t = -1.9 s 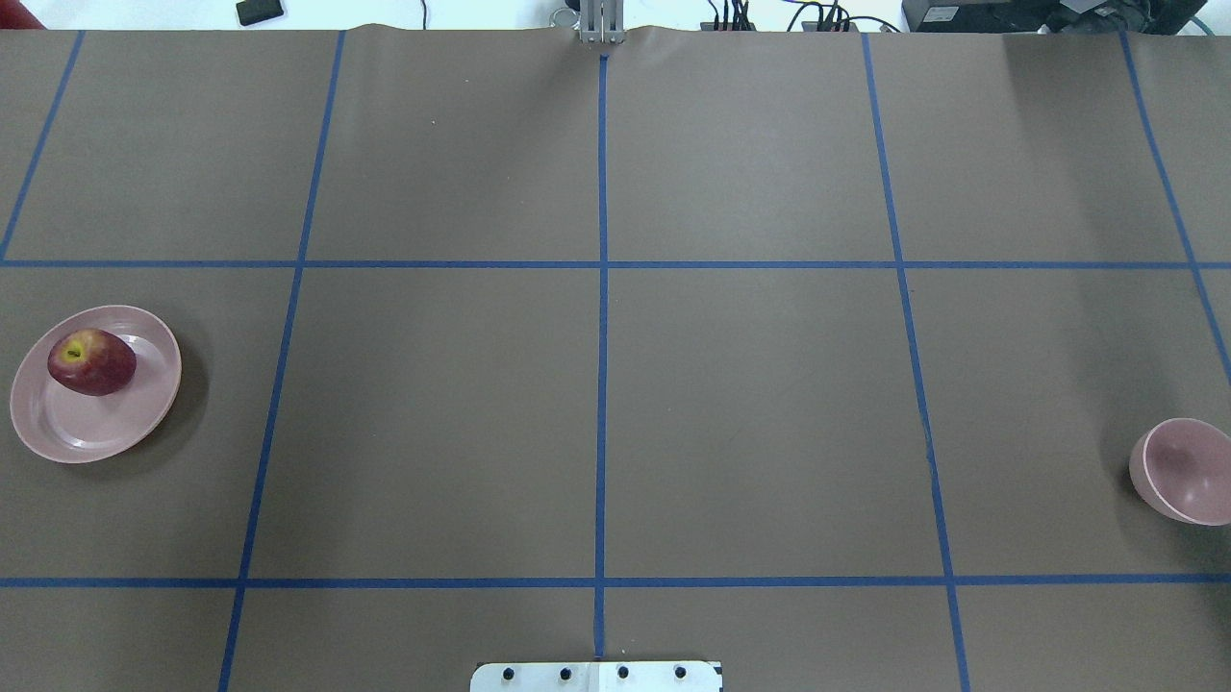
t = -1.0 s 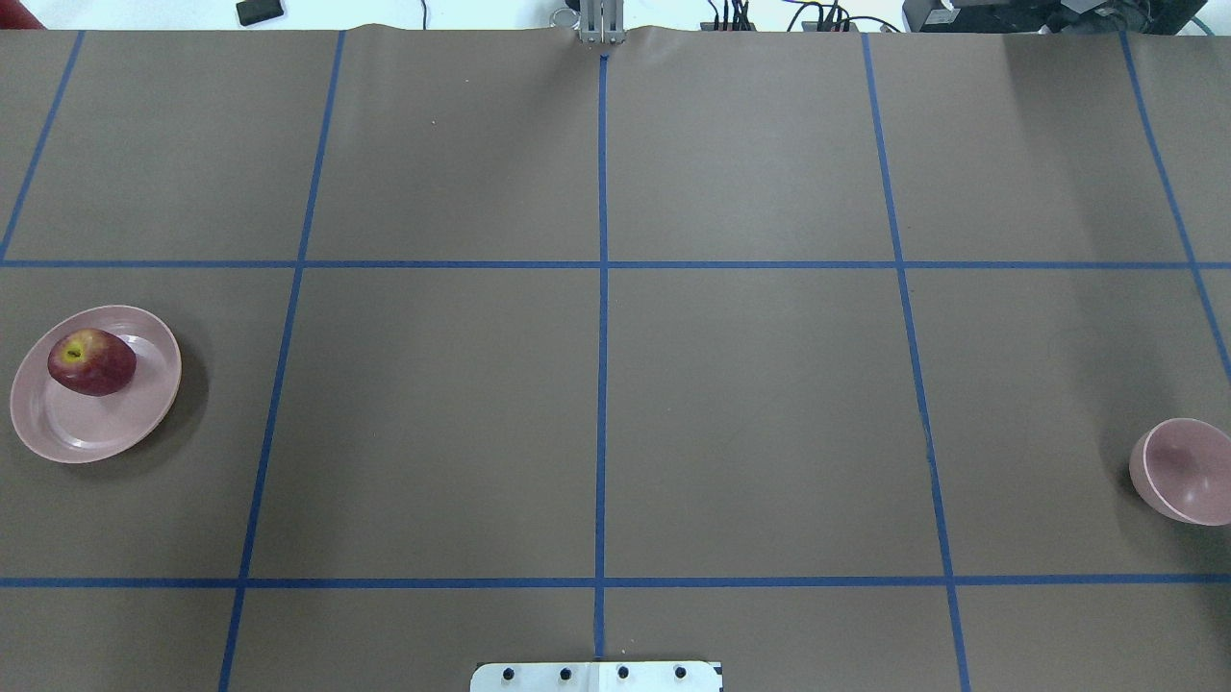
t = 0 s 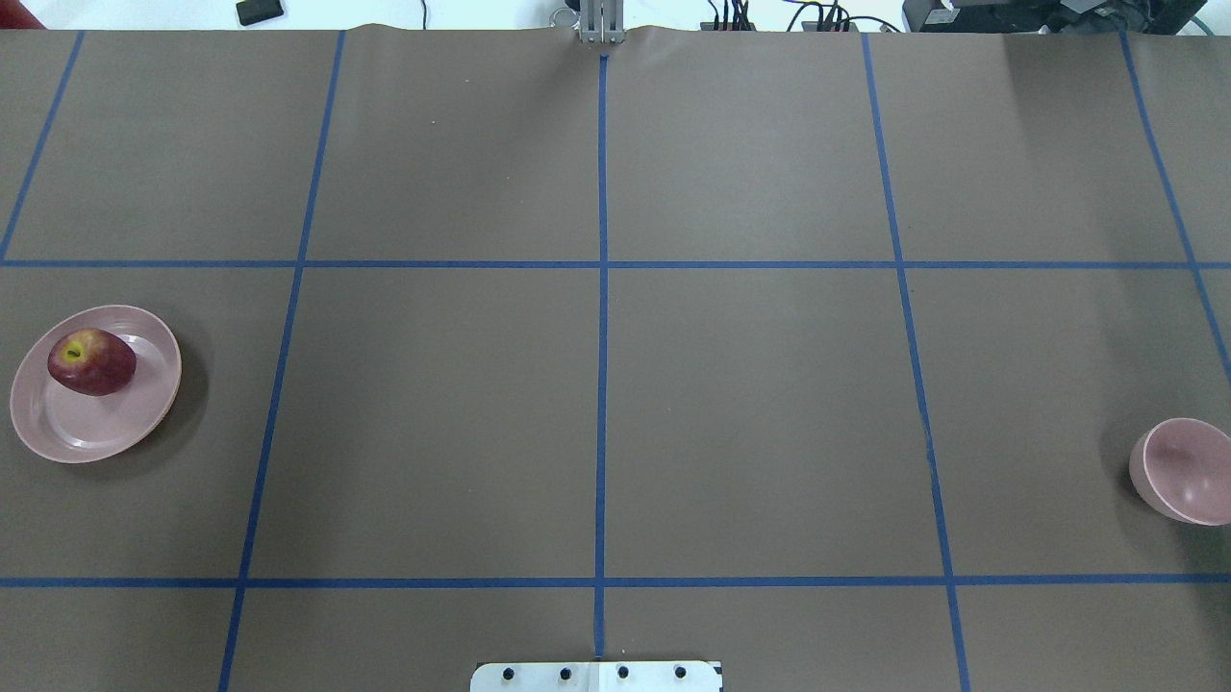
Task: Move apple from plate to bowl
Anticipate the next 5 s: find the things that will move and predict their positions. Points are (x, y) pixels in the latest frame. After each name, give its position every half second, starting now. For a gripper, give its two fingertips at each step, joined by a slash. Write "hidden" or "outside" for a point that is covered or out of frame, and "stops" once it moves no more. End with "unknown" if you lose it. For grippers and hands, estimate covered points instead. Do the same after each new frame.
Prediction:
pink bowl: (1185, 471) (1185, 471) (1185, 471) (1185, 471) (1180, 462) (1154, 410) (1063, 350) (798, 265) (640, 241) (597, 252) (601, 260)
robot's right gripper: outside (1223, 430)/outside (1208, 448)/outside (1197, 462)/outside (1207, 464)/(1229, 457) (1212, 438)/(1215, 438) (1109, 337)/(1111, 337) (828, 267)/(831, 268) (666, 257)/(668, 257) (641, 266)/(644, 267) (641, 274)/(647, 275)

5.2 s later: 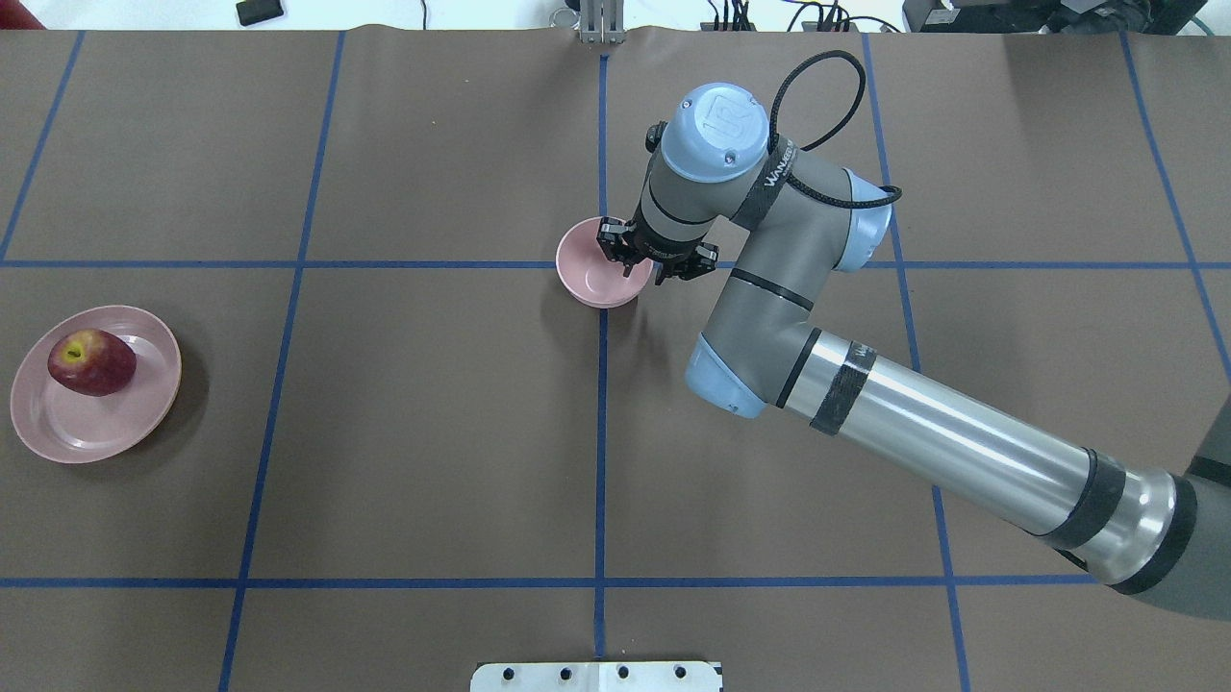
red apple: (92, 361) (92, 361) (94, 361) (95, 361) (96, 361) (103, 363) (161, 349) (377, 296) (552, 256) (607, 248) (609, 265)
robot's left gripper: outside outside outside/(61, 332) (31, 349)/(108, 355) (61, 350)/(134, 357) (68, 352)/(136, 358) (120, 348)/(180, 348) (348, 300)/(413, 286) (553, 243)/(611, 224) (578, 255)/(632, 238) (579, 267)/(634, 250)
robot's right gripper: (630, 271)/(656, 277) (674, 221)/(742, 244) (904, 229)/(974, 248) (944, 250)/(1015, 266) (946, 251)/(1017, 267) (945, 251)/(1017, 267) (944, 250)/(1016, 266) (949, 253)/(1021, 269) (967, 263)/(1039, 277) stops

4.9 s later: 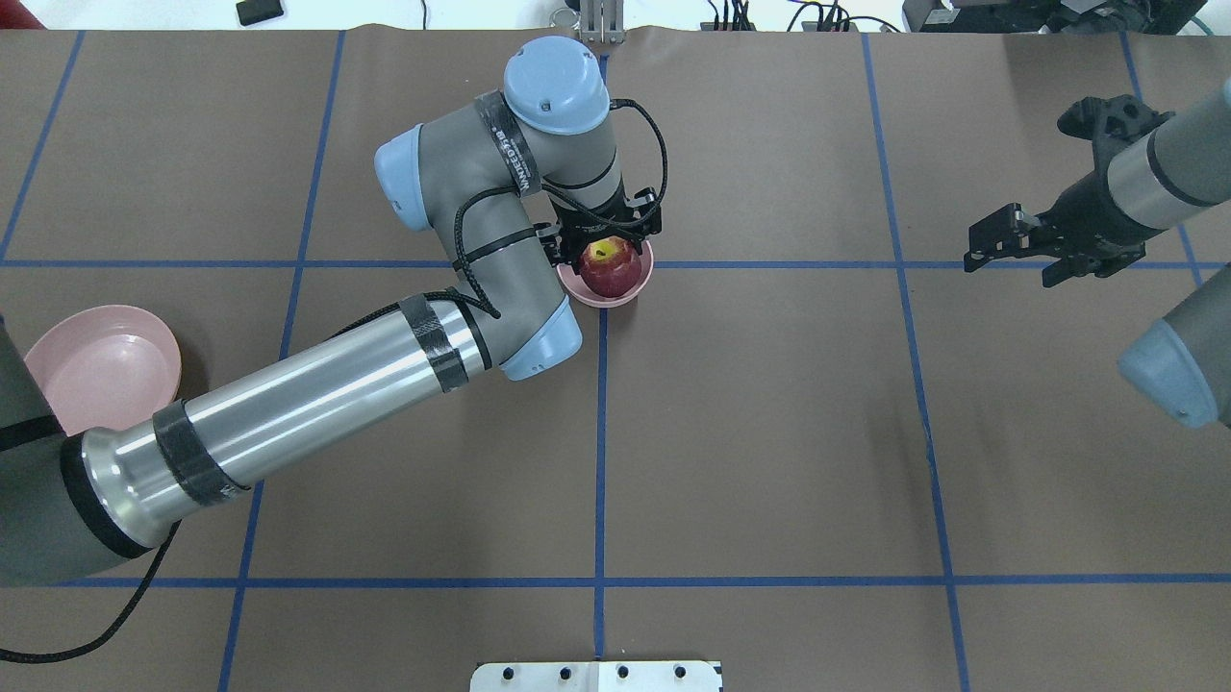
robot's left gripper: (580, 267)/(634, 250) (576, 263)/(630, 247) (573, 261)/(633, 243) (572, 258)/(638, 237) (432, 266)/(504, 249) (163, 247)/(237, 251) outside/(14, 215) outside outside outside outside
robot's right gripper: (968, 265)/(1040, 279) (968, 265)/(1040, 278) (966, 263)/(1038, 277) (966, 262)/(1038, 275) (1044, 252)/(1118, 262) (1181, 237)/outside (1215, 231)/outside outside outside outside outside

